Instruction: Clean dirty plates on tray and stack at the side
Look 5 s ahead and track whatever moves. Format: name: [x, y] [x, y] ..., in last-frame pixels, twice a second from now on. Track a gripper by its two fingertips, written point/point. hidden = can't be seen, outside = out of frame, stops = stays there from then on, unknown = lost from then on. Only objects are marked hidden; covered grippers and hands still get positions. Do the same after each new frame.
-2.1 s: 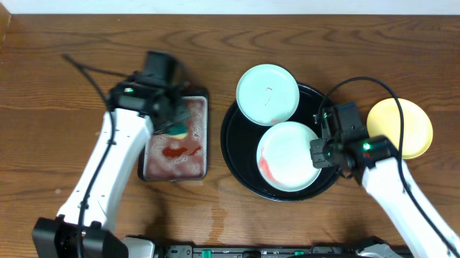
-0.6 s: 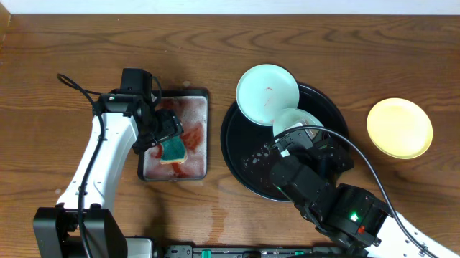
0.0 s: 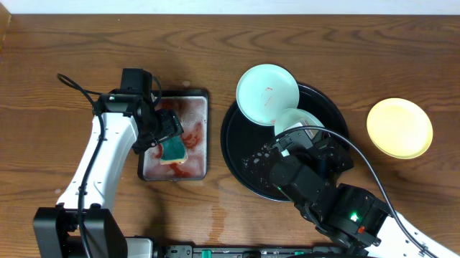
pale green plate: [300, 134] [299, 136] [297, 138] [298, 152] [300, 168] [301, 171] [298, 170] [294, 158] [290, 146] [290, 134] [305, 125]
robot's right gripper: [323, 132]/[323, 132] [321, 132]/[321, 132] [311, 136]/[311, 136] [313, 135]/[313, 135] [322, 131]/[322, 131] [337, 171]/[355, 175] [321, 190]/[323, 192] [336, 167]/[336, 167] [338, 138]/[338, 138] [316, 128]/[316, 128] [325, 120]/[325, 120]

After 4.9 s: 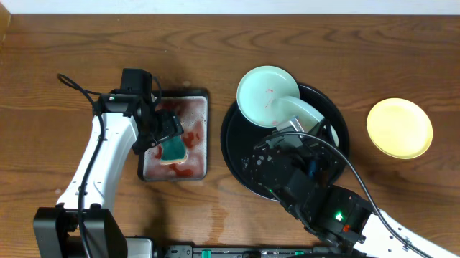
pale green plate: [305, 125] [306, 123] [343, 123] [372, 124] [398, 125] stops
pale green plate: [268, 96] [268, 96] [268, 96] [268, 96] [268, 96] [268, 96] [269, 96] [263, 115] [259, 125] [259, 133] [283, 148]
robot's right gripper: [324, 121]/[324, 121] [326, 119]/[326, 119] [372, 128]/[372, 128] [443, 160]/[443, 160] [413, 121]/[419, 131] [308, 115]/[323, 113] [295, 108]/[302, 107] [306, 112]/[306, 112] [279, 121]/[292, 114] [285, 117]/[285, 117] [314, 157]/[315, 157]

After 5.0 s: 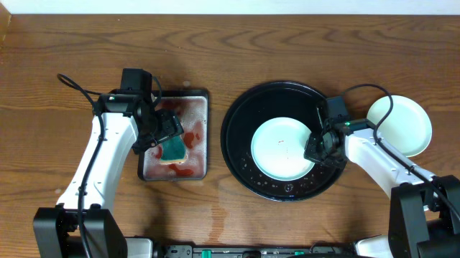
green and yellow sponge: [172, 147] [172, 147] [172, 147] [172, 146] [170, 146] [173, 137] [181, 132] [237, 129] [276, 149] [281, 155] [274, 146]
robot's left gripper: [152, 143]/[178, 130] [150, 144]/[181, 129] [155, 143]/[176, 134] [170, 145]/[172, 144] [166, 144]/[168, 143] [171, 131]/[173, 130] [177, 131]/[179, 131] [235, 130]/[236, 130] [292, 153]/[294, 152] [272, 158]/[274, 158] [254, 145]/[256, 145]
robot's right gripper: [314, 157]/[315, 157] [310, 131]/[322, 131] [303, 132]/[316, 129] [307, 137]/[318, 136] [316, 136]/[328, 137] [306, 147]/[316, 147] [314, 141]/[325, 142] [313, 147]/[313, 147] [313, 147]/[313, 147] [311, 150]/[311, 150] [310, 151]/[310, 151]

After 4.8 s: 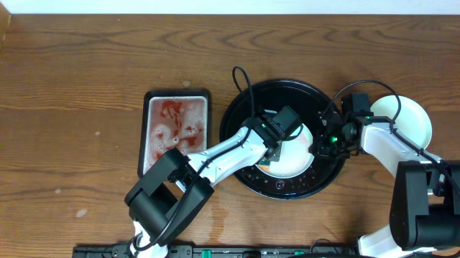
pale green plate: [282, 146] [282, 146] [281, 148] [281, 150] [280, 150] [280, 151] [280, 151] [280, 151] [280, 151] [288, 140] [292, 132]
green and yellow sponge: [270, 150] [280, 141] [289, 146] [277, 149] [257, 143] [242, 138] [227, 133] [188, 134] [175, 140] [179, 143] [180, 143]
robot's left gripper: [259, 149]/[260, 149] [264, 137]/[266, 137] [296, 153]/[298, 153] [259, 148]/[261, 148] [249, 144]/[251, 145] [251, 137]/[253, 138] [223, 134]/[225, 134] [167, 122]/[168, 121] [167, 136]/[175, 133] [165, 136]/[188, 127] [163, 135]/[189, 126]
robot's right gripper: [311, 150]/[311, 150] [310, 151]/[310, 151] [310, 151]/[310, 151] [310, 151]/[310, 151] [309, 153]/[309, 153] [309, 153]/[309, 153] [309, 153]/[309, 153] [310, 153]/[310, 153] [310, 153]/[310, 153] [320, 146]/[320, 146] [330, 121]/[330, 121]

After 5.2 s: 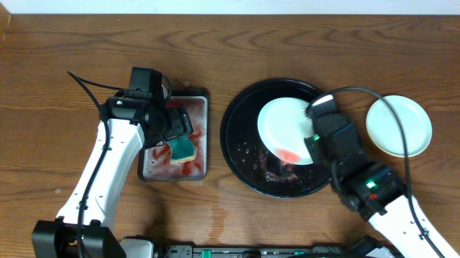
pale green plate: [292, 131] [287, 134] [287, 135] [292, 133] [292, 132] [292, 132] [292, 132] [302, 131] [356, 128] [409, 124] [400, 124]
robot's right gripper: [325, 122]/[325, 122] [314, 126]/[314, 126] [310, 130]/[310, 130] [314, 128]/[314, 128] [314, 128]/[314, 128] [314, 128]/[314, 128] [314, 128]/[314, 128] [315, 128]/[315, 128] [378, 126]/[378, 126] [445, 149]/[445, 149] [413, 108]/[419, 121]

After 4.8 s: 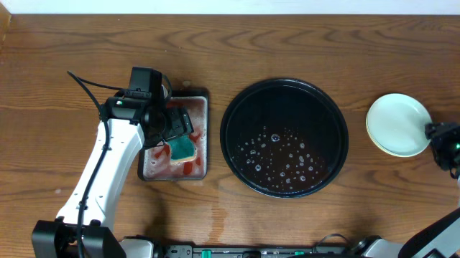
robot's left gripper: [163, 135]/[190, 126] [163, 135]/[190, 126] [163, 135]/[190, 126] [163, 135]/[190, 126] [163, 135]/[190, 126] [163, 135]/[190, 126] [154, 132]/[182, 126] [135, 145]/[163, 141] [132, 149]/[160, 145] stops
robot's right gripper: [428, 122]/[434, 138] [353, 126]/[373, 126] [327, 168]/[360, 147] [320, 162]/[358, 147] [315, 157]/[352, 143] stops

